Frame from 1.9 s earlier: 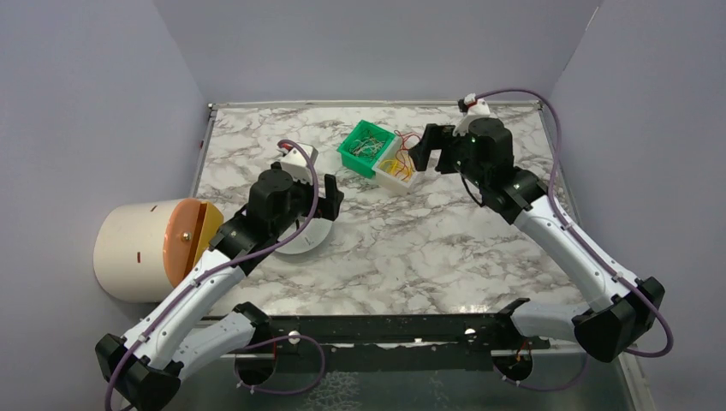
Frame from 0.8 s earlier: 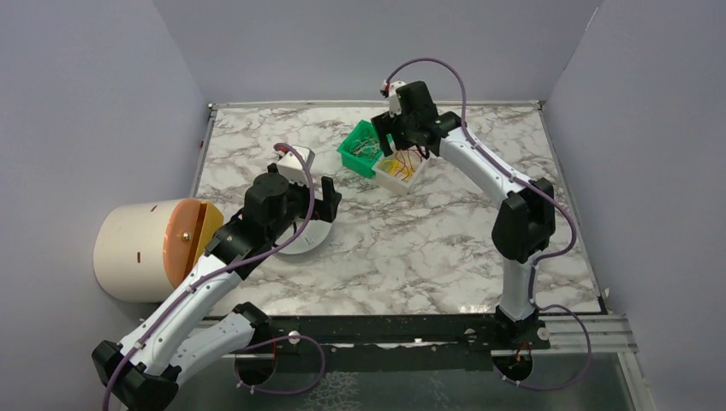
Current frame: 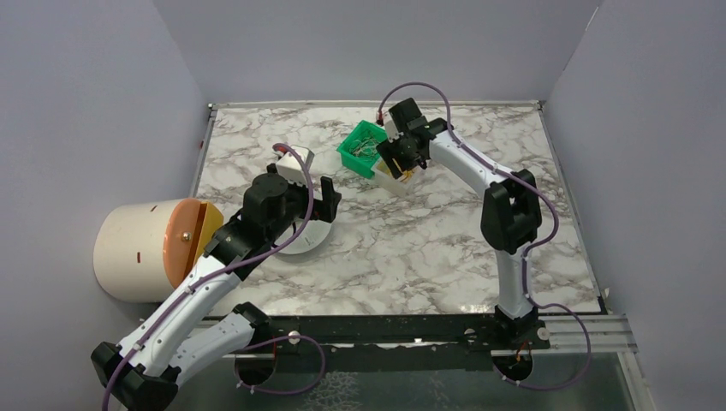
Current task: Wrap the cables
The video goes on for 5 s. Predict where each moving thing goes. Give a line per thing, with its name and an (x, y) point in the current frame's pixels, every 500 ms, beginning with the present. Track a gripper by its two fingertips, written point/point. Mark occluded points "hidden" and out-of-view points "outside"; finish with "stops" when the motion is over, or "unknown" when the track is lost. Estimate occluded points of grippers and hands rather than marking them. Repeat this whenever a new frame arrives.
green plastic bin: (366, 149) (366, 149) (366, 149) (370, 147) (395, 145) (413, 150) stops
white plastic bin: (400, 167) (400, 167) (400, 167) (402, 169) (406, 177) (410, 183) stops
thin red cable: (406, 154) (406, 154) (406, 154) (409, 159) (414, 174) (421, 185) stops
robot's right gripper: (393, 175)/(410, 163) (384, 176)/(398, 167) (383, 183)/(393, 176) (384, 180)/(386, 179) (384, 178)/(386, 178) (377, 173)/(381, 174) (374, 168)/(385, 168) (402, 151)/(414, 144) (400, 158)/(412, 147) (395, 158)/(408, 145) (396, 162)/(403, 155)

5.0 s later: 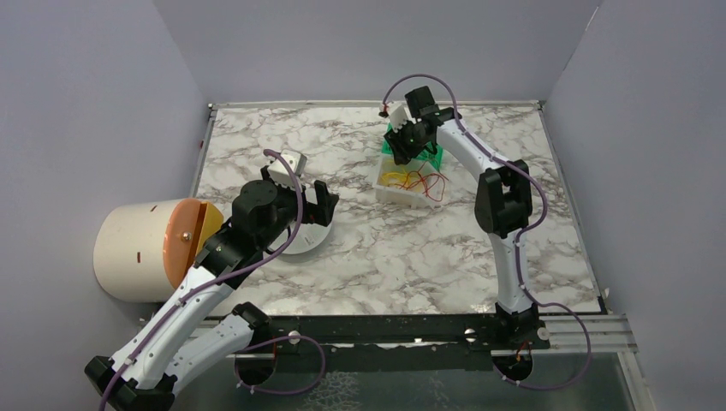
green plastic bin: (413, 150) (429, 164) (444, 171) stops
white plastic bin: (410, 183) (403, 185) (404, 175) (406, 168) stops
thin red cable: (421, 185) (413, 194) (407, 187) (406, 179) (406, 179) (406, 179) (406, 179) (407, 174) (404, 156) (391, 168) (387, 184)
robot's left gripper: (303, 184)/(337, 194) (303, 184)/(337, 194) (303, 184)/(337, 194) (306, 186)/(340, 196) (311, 191)/(344, 200) (311, 193)/(344, 202) (311, 193)/(344, 202) (310, 192)/(343, 202) (310, 192)/(342, 201) (325, 195)/(354, 209) (361, 203)/(379, 223)
robot's right gripper: (396, 162)/(403, 155) (400, 163)/(405, 159) (419, 163)/(425, 162) (426, 155)/(433, 156) (417, 154)/(437, 155) (411, 164)/(432, 161) (412, 173)/(424, 170) (416, 170)/(416, 170) (415, 111)/(415, 111) (412, 127)/(412, 127) (402, 173)/(402, 173)

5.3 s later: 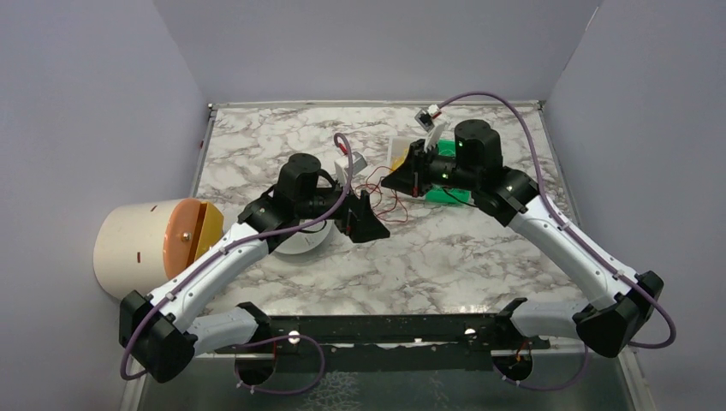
robot's left gripper: (374, 216)/(390, 232) (377, 221)/(388, 233) (380, 231)/(380, 231) (374, 240)/(374, 240) (364, 253)/(364, 253) (354, 262)/(354, 262) (351, 260)/(351, 260) (348, 254)/(348, 254) (323, 225)/(345, 237) (308, 219)/(334, 227) (309, 225)/(335, 236)
robot's right gripper: (384, 181)/(384, 181) (374, 186)/(374, 186) (377, 195)/(377, 195) (387, 202)/(403, 192) (388, 248)/(391, 220) (364, 269)/(357, 240) (363, 252)/(361, 239) (367, 250)/(367, 250) (380, 238)/(380, 238) (399, 229)/(399, 229) (411, 238)/(411, 238)

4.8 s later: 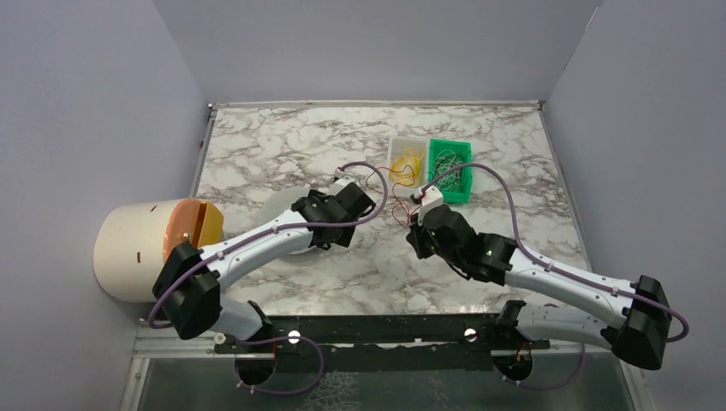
gray spool: (295, 221) (295, 220) (295, 218) (299, 208) (326, 228) (344, 237) (358, 240) (364, 240) (369, 242) (368, 246) (365, 250)
robot's left gripper: (309, 224)/(337, 233) (303, 225)/(327, 235) (310, 223)/(319, 227) (307, 206)/(307, 207) (324, 216)/(324, 216) (342, 228)/(342, 228) (350, 221)/(350, 221) (363, 225)/(363, 225) (363, 228)/(366, 230) (360, 232)/(366, 237) (356, 228)/(370, 241)
robot's right gripper: (409, 236)/(409, 236) (413, 240)/(413, 240) (414, 241)/(414, 241) (415, 241)/(415, 241) (410, 238)/(410, 238) (402, 242)/(402, 242) (404, 234)/(404, 234) (409, 211)/(409, 211) (409, 195)/(409, 195) (405, 191)/(405, 191) (398, 200)/(398, 200)

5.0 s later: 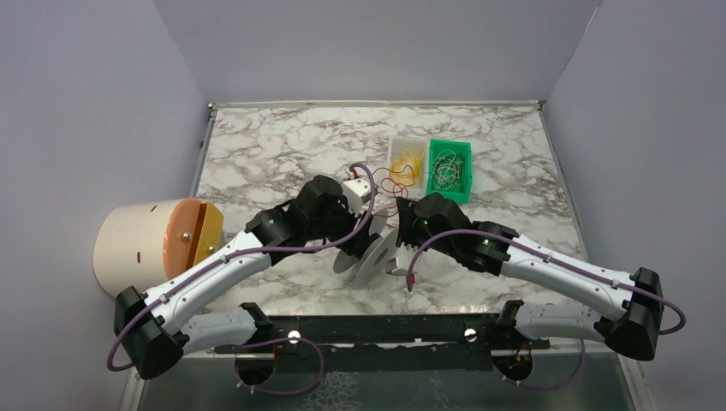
thin red cable: (391, 193) (388, 195) (386, 196) (386, 196) (385, 196) (385, 195) (380, 191) (379, 191) (376, 189) stops
gray spool: (365, 250) (358, 257) (352, 262) (346, 269) (345, 269) (340, 262) (342, 243) (338, 242) (339, 239) stops
robot's left gripper: (356, 228)/(370, 241) (352, 221)/(372, 239) (350, 230)/(368, 246) (357, 239)/(358, 240) (357, 240)/(357, 240) (349, 234)/(349, 234) (342, 213)/(342, 213) (340, 212)/(340, 212) (340, 209)/(340, 209) stops
robot's right gripper: (398, 200)/(398, 200) (385, 217)/(385, 217) (376, 222)/(376, 222) (369, 222)/(369, 222) (364, 218)/(364, 218) (378, 215)/(375, 207) (398, 210)/(414, 190) (391, 224)/(408, 212) (376, 228)/(392, 217) (368, 227)/(380, 217) (380, 232)/(380, 232)

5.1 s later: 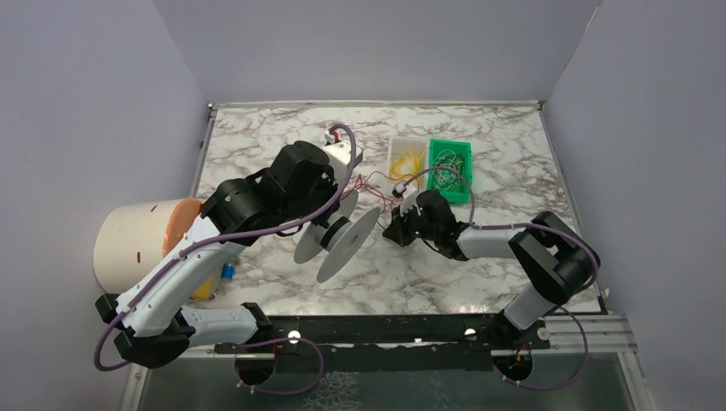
thin red cable: (373, 190) (380, 195) (370, 204) (359, 214) (348, 225) (353, 231) (362, 229) (376, 212) (378, 215) (373, 218) (366, 212)
gray spool: (336, 235) (345, 209) (343, 202) (340, 197) (337, 192) (340, 210) (345, 226) (353, 237) (355, 237) (355, 237) (361, 232)
robot's left gripper: (337, 205)/(337, 205) (337, 181)/(337, 181) (333, 158)/(333, 158) (332, 151)/(332, 151) (329, 170)/(329, 170) (330, 188)/(330, 188) (343, 202)/(343, 202) (350, 215)/(350, 215) (349, 217)/(349, 217) (345, 215)/(345, 215) (346, 202)/(346, 202)
robot's right gripper: (384, 233)/(384, 233) (404, 239)/(404, 239) (402, 265)/(402, 265) (363, 295)/(363, 295) (347, 282)/(347, 282) (368, 237)/(368, 237) (386, 198)/(386, 198) (401, 168)/(401, 168) (407, 189)/(407, 189) (388, 211)/(388, 211) (387, 215)/(395, 210)

